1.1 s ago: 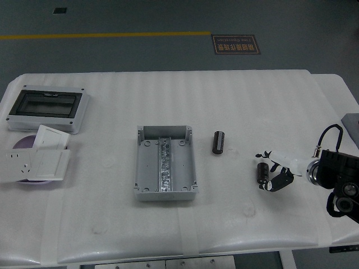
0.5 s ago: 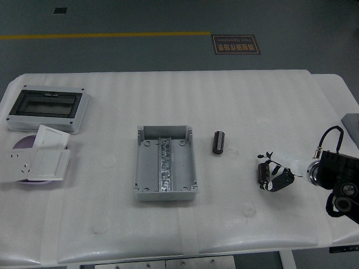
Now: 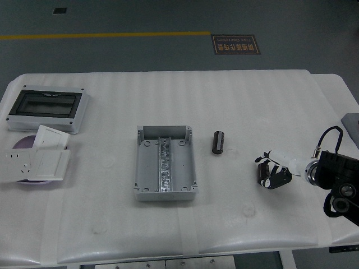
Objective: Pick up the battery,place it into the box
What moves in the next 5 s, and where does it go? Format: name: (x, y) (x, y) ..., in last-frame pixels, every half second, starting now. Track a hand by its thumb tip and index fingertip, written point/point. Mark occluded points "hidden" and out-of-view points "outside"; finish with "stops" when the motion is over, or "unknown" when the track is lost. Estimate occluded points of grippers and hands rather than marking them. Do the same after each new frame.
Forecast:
short dark cylindrical battery: (263, 174) (263, 175) (261, 167) (203, 120) (166, 138) (173, 149) (177, 155) (180, 163) (187, 169) stops
white and black robot hand: (261, 182)/(255, 161) (260, 181)/(256, 165) (257, 173)/(255, 161) (201, 129)/(197, 112) (167, 146)/(160, 129) (174, 157)/(166, 137) (178, 159)/(171, 136) (187, 157)/(182, 127) (207, 151)/(209, 120) (215, 156)/(217, 125) (213, 157)/(215, 128)

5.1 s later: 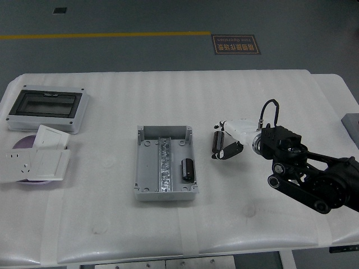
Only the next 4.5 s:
long dark cylindrical battery: (218, 142) (218, 141) (201, 137) (175, 142) (175, 156) (176, 162) stops
white and black robot hand: (212, 157)/(214, 128) (217, 152)/(218, 129) (202, 148)/(200, 125) (179, 153)/(173, 128) (179, 161)/(172, 129) (201, 133)/(201, 98) (245, 93)/(256, 62) (272, 78)/(288, 49) (284, 75)/(300, 46) (290, 66)/(308, 38)

